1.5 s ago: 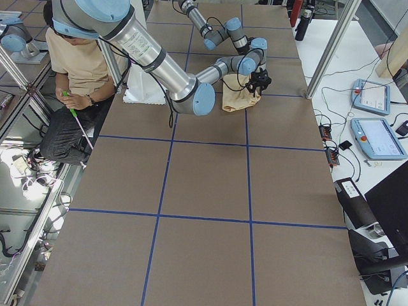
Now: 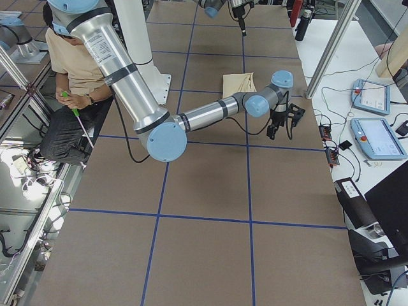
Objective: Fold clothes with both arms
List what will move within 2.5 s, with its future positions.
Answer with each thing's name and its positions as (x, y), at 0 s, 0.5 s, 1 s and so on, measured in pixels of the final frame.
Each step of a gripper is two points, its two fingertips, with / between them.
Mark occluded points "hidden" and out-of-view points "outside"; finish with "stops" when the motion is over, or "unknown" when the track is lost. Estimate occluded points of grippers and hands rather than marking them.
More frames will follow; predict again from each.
robot's left gripper: (245, 34)/(245, 37) (239, 5)/(235, 9) outside stops
robot's right gripper: (281, 127)/(272, 139) (268, 165)/(266, 183) (250, 185)/(252, 206) (245, 188)/(248, 209) (246, 185)/(250, 206) (246, 182)/(250, 203)

